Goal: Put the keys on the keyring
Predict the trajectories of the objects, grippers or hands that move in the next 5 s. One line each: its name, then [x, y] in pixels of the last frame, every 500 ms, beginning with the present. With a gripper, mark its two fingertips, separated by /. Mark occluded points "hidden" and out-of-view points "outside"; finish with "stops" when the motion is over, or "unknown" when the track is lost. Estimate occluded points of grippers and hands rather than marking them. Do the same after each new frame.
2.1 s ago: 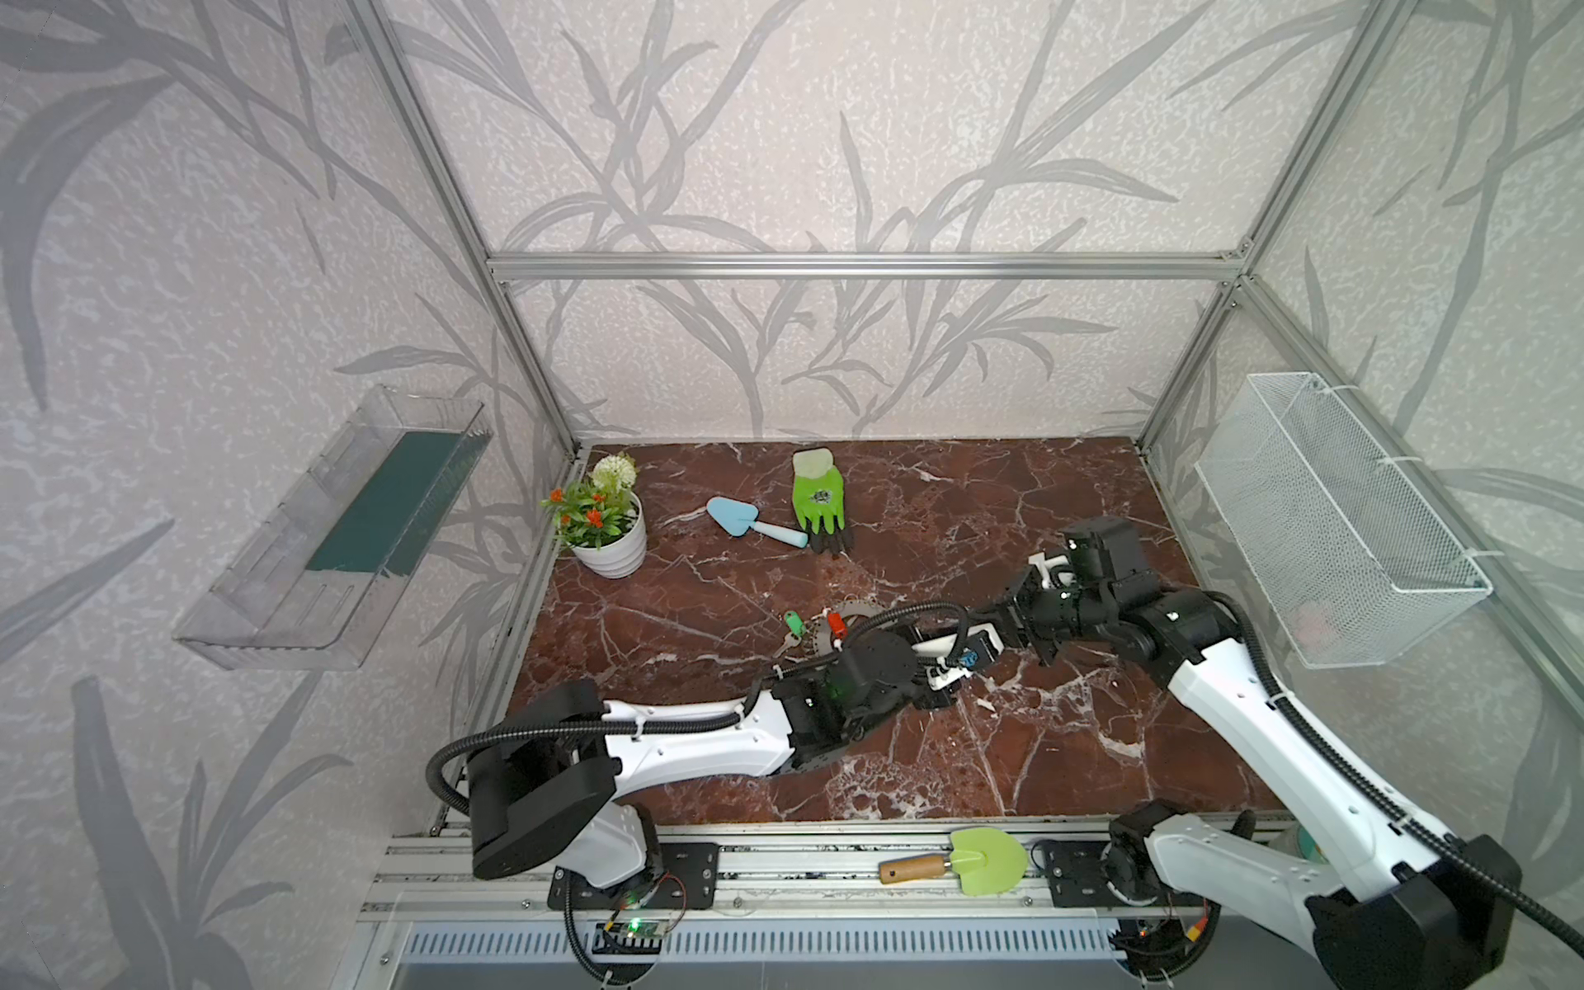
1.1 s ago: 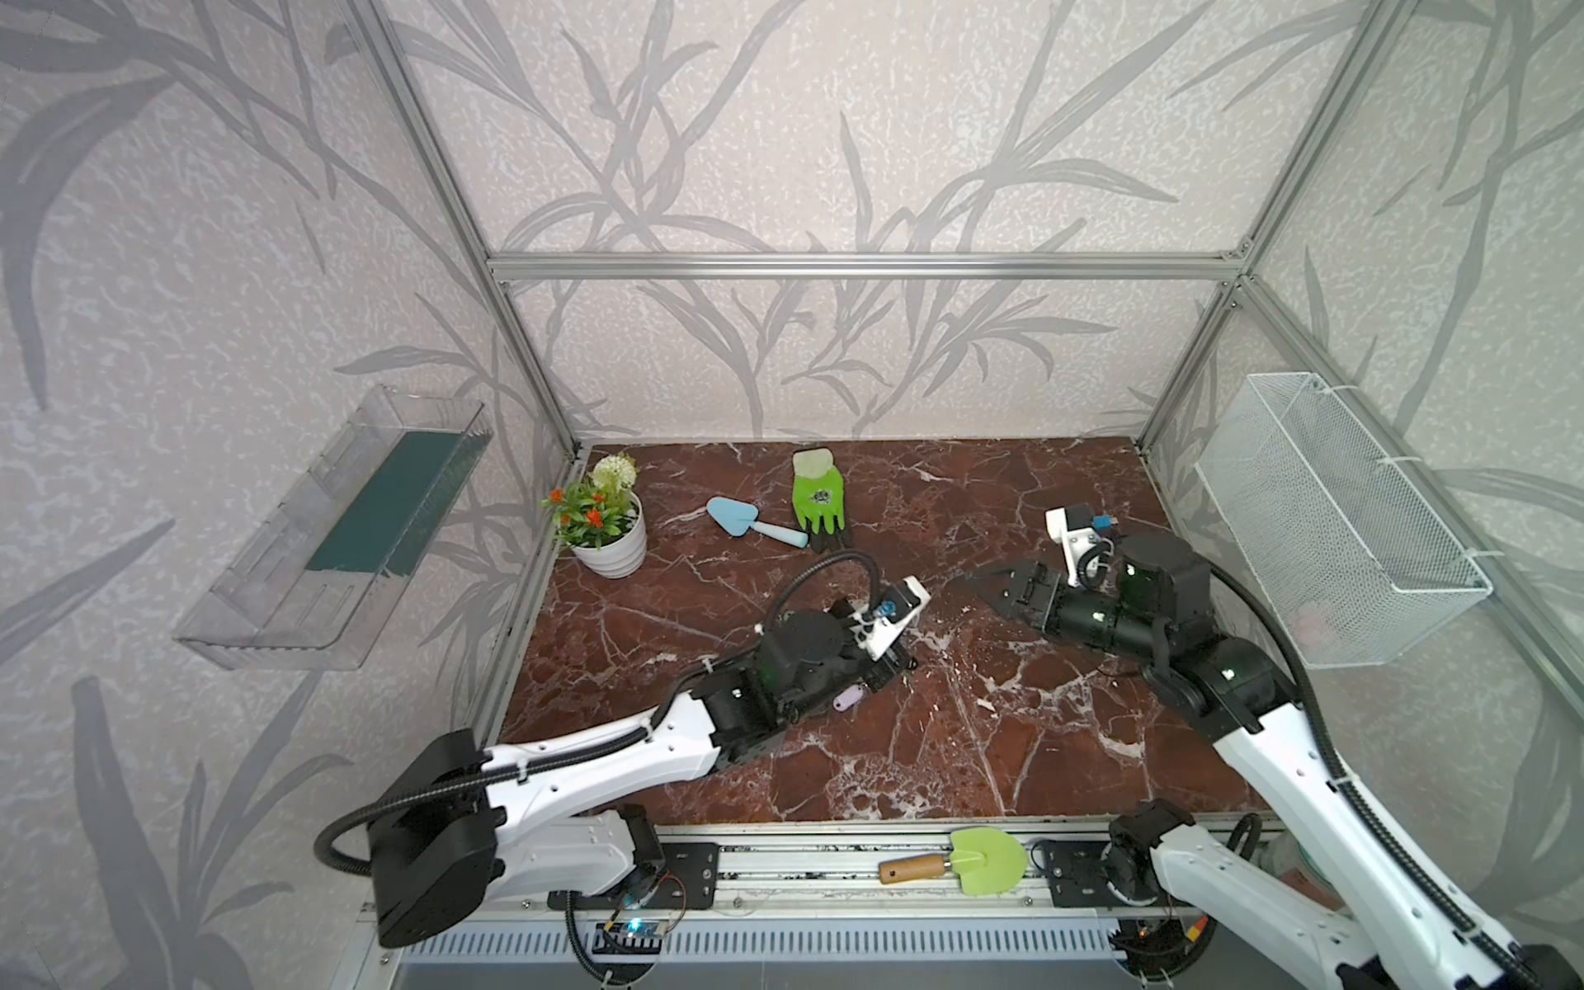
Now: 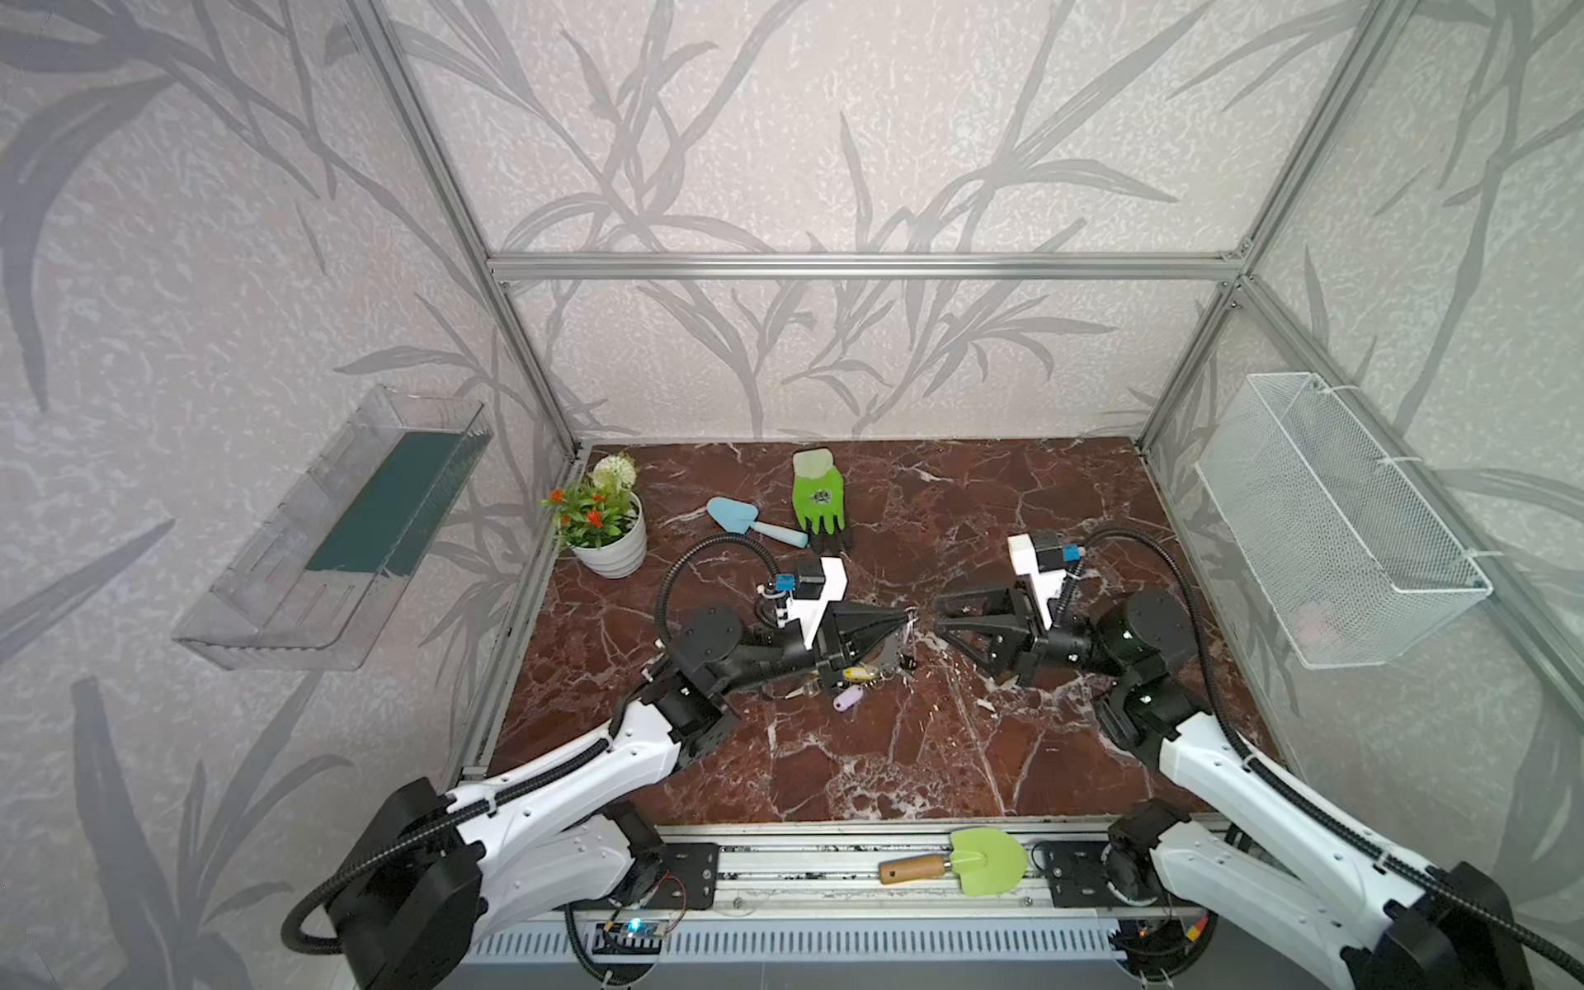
robot's left gripper: [903, 615]/[904, 615] [907, 618]/[907, 618] [911, 616]/[911, 616] [913, 615]/[913, 615] [884, 596]/[899, 634] [807, 591]/[838, 637] [820, 596]/[857, 624] [869, 599]/[896, 611] stops
robot's right gripper: [936, 624]/[933, 602] [925, 623]/[923, 611] [920, 618]/[919, 611] [922, 614]/[921, 614] [919, 619]/[919, 619] [912, 624]/[912, 624] [936, 620]/[936, 620] [973, 628]/[973, 628] stops

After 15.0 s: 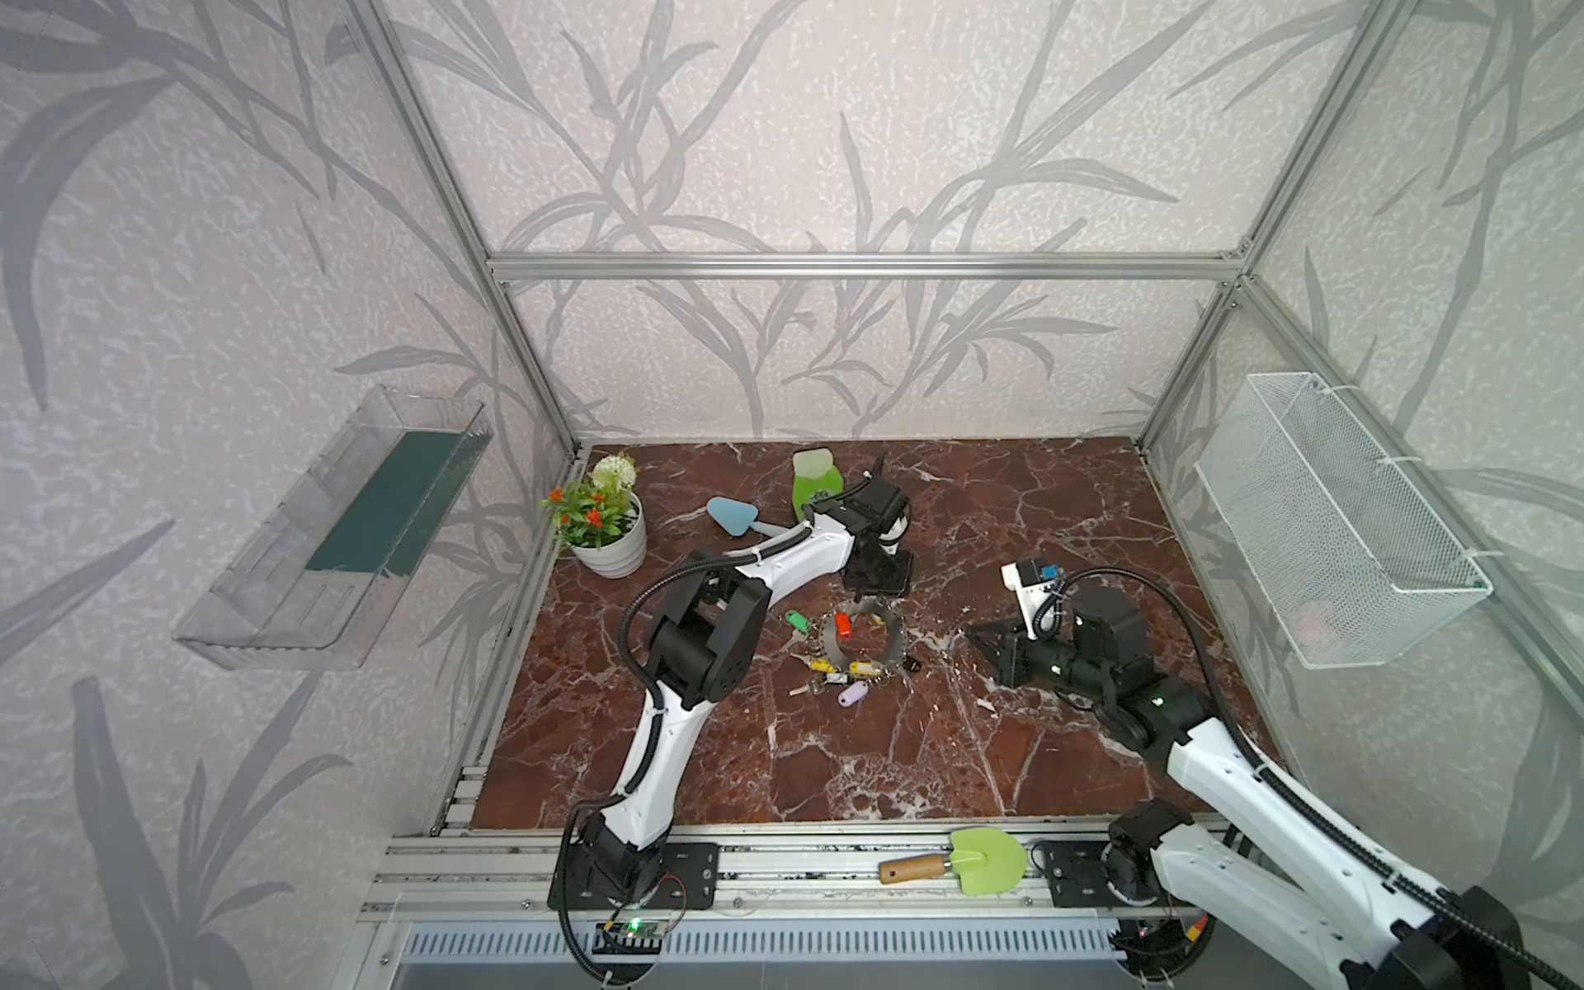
robot's left gripper: [892, 589]/[908, 590] [892, 603]/[906, 604] [897, 607]/[904, 608] [897, 615]/[906, 616] [902, 593]/[914, 597] [892, 613]/[907, 619] [897, 620]/[902, 621] [897, 622]/[897, 622] [893, 603]/[893, 603] [881, 597]/[881, 597] [895, 588]/[895, 589]
robot's right gripper: [965, 626]/[965, 626] [965, 626]/[965, 626] [965, 626]/[965, 626] [965, 626]/[965, 626] [965, 627]/[965, 627] [965, 628]/[965, 628] [965, 629]/[965, 629] [966, 629]/[966, 629] [967, 624]/[967, 624] [952, 605]/[953, 605] [937, 596]/[937, 596]

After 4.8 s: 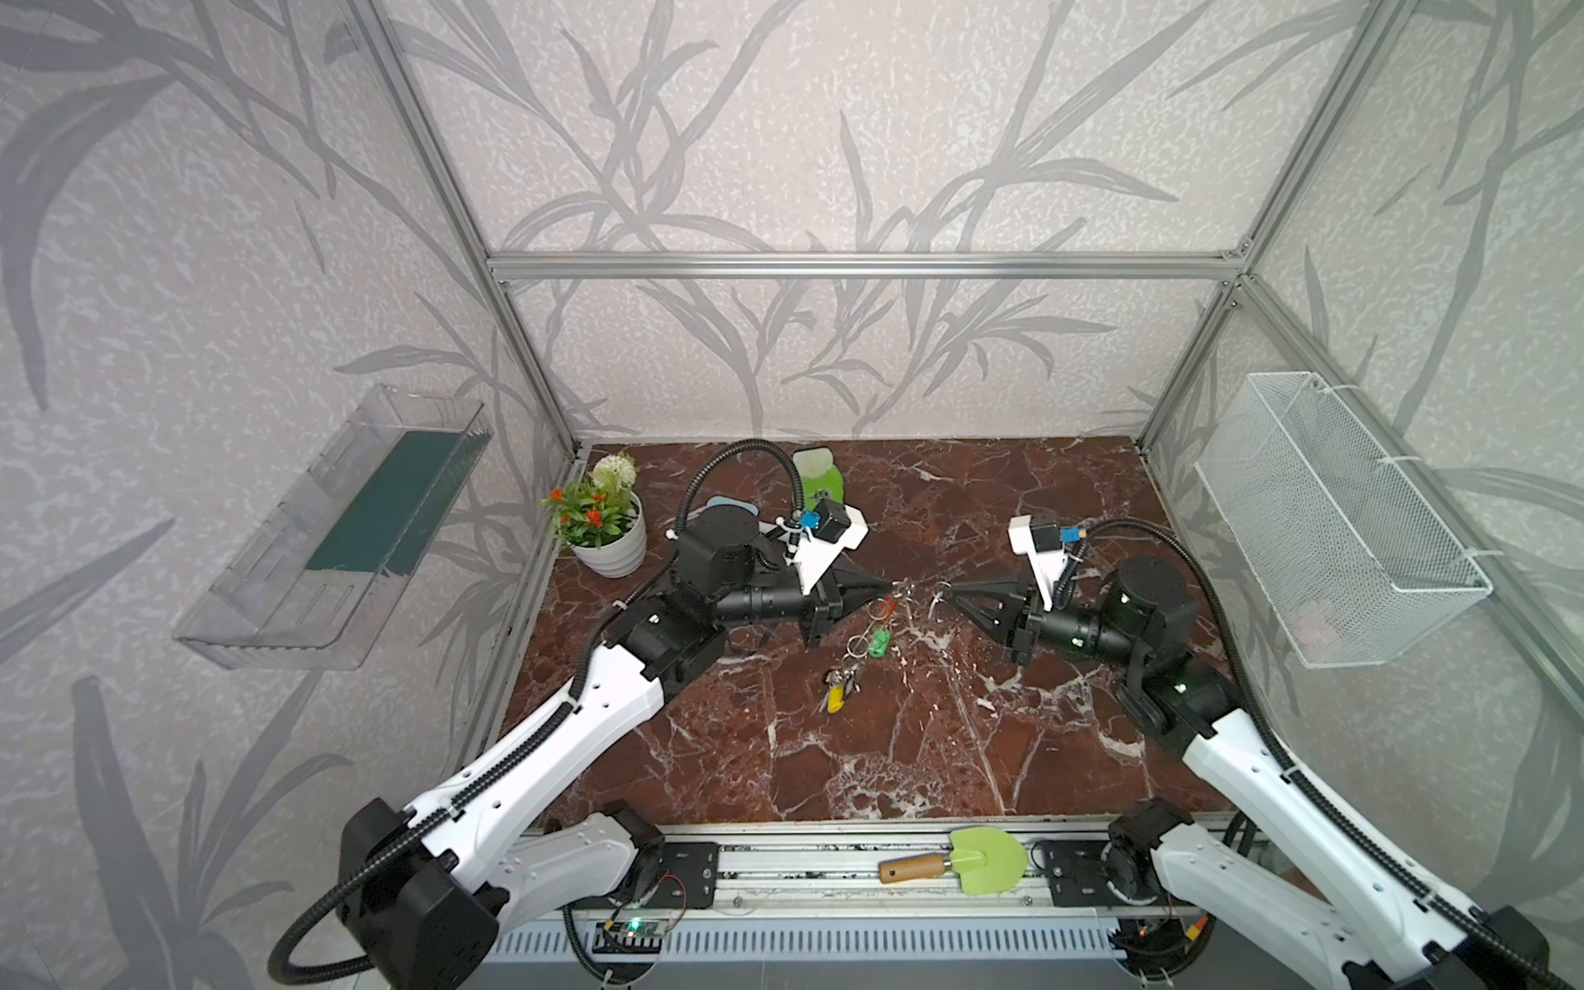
large metal keyring with coloured key tags: [866, 646] [882, 653] [897, 659] [908, 664] [906, 667] [896, 673] stops
robot's right gripper: [942, 591]/[942, 591] [935, 603]/[935, 603] [931, 606]/[931, 606] [934, 600]/[934, 600] [930, 608]/[930, 608] [925, 613]/[925, 613] [930, 616]/[930, 616] [931, 619]/[931, 618] [931, 620]/[931, 620] [925, 618]/[925, 618] [918, 616]/[918, 616]

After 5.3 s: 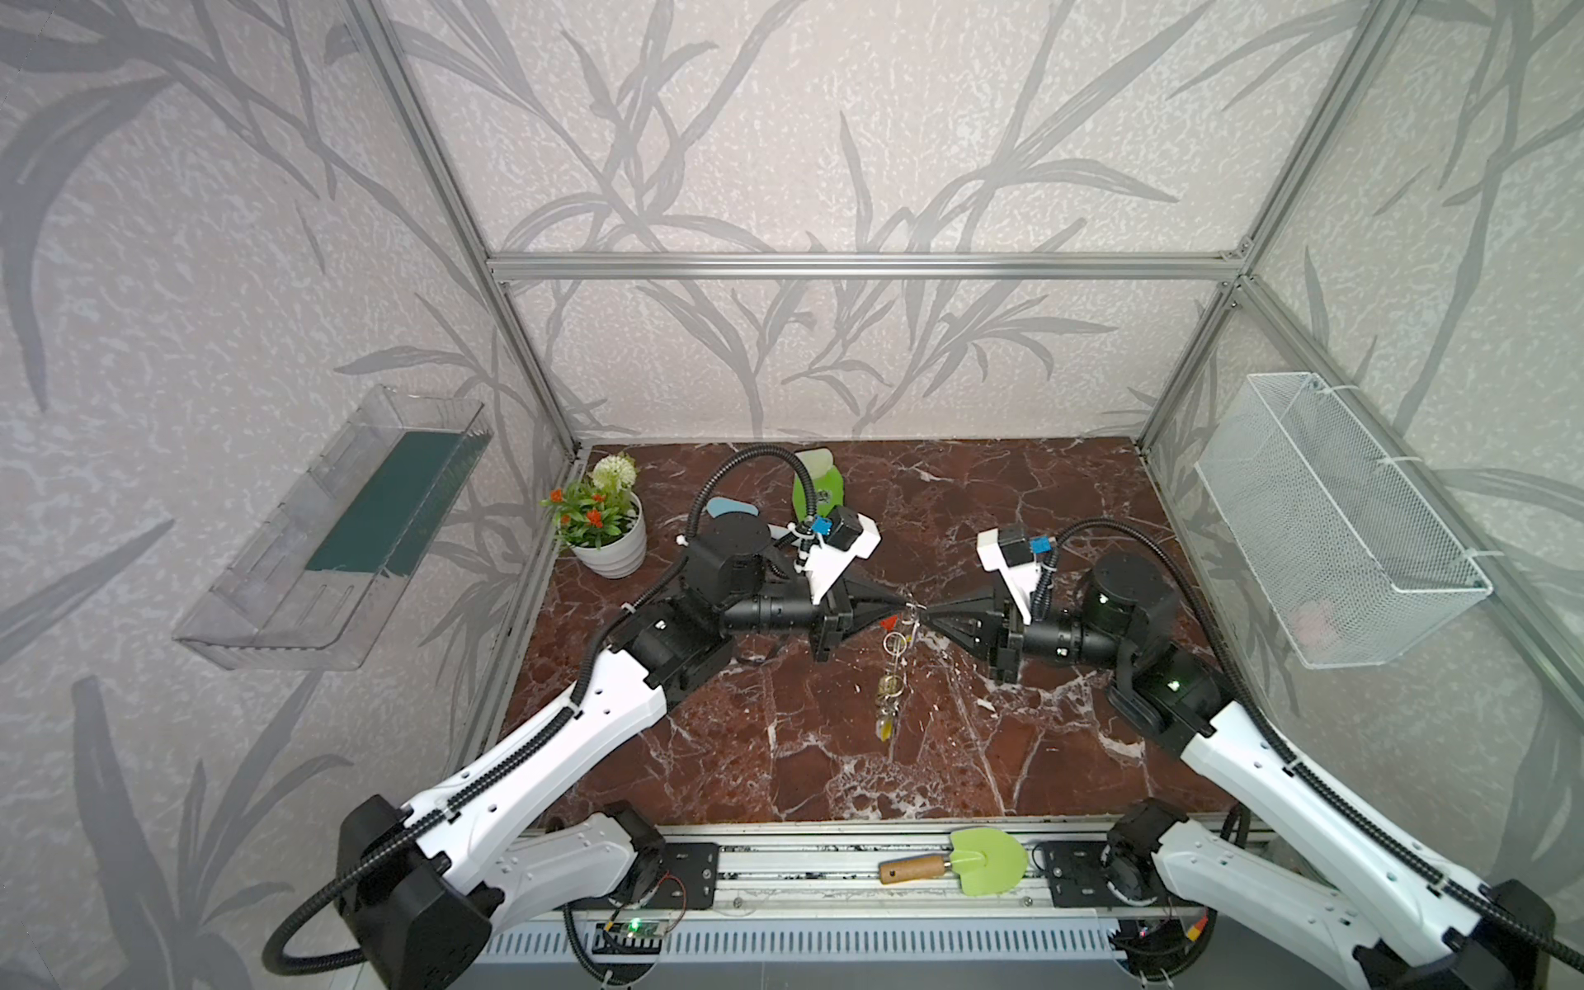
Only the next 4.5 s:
large metal keyring with coloured key tags: [894, 673] [881, 684] [869, 694] stops
robot's left gripper: [901, 602]/[901, 602] [887, 606]/[887, 606] [881, 601]/[881, 601] [895, 627]/[895, 627] [910, 664]/[911, 664] [898, 661]/[908, 671] [886, 651]/[903, 661] [873, 640]/[887, 645] [873, 639]/[890, 645] [870, 650]/[885, 659]
robot's right gripper: [918, 614]/[918, 614] [949, 621]/[950, 620] [954, 651]/[954, 651] [977, 655]/[977, 655] [1006, 654]/[1007, 654] [1004, 644]/[1017, 654] [991, 630]/[1014, 641] [981, 641]/[1007, 650] [979, 642]/[1005, 650] [945, 655]/[969, 657]

